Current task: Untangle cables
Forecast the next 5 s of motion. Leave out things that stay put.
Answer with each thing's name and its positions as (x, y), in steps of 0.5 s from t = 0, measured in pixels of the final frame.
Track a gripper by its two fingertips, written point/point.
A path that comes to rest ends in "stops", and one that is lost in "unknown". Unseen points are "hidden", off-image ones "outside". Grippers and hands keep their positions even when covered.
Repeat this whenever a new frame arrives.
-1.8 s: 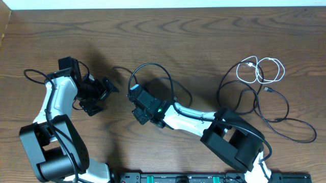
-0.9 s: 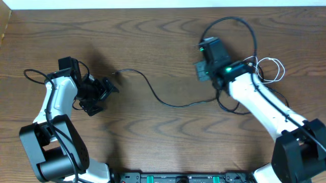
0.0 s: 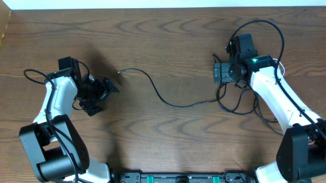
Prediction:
robot's right gripper: (216, 74)/(241, 73) (216, 74)/(241, 73) (215, 74)/(240, 73) (209, 67)/(236, 62) (250, 60)/(286, 60) (282, 94)/(321, 99) (277, 96)/(316, 97) (255, 95)/(286, 96) (247, 101)/(275, 102) stops

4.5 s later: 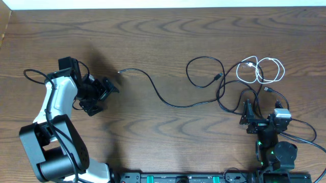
robot's left gripper: (103, 108)/(118, 91) (103, 107)/(118, 90) (87, 96)/(108, 82) (82, 124)/(107, 112) (78, 116)/(103, 109) (76, 98)/(101, 94) (89, 102)/(111, 97) (92, 106)/(115, 101) stops

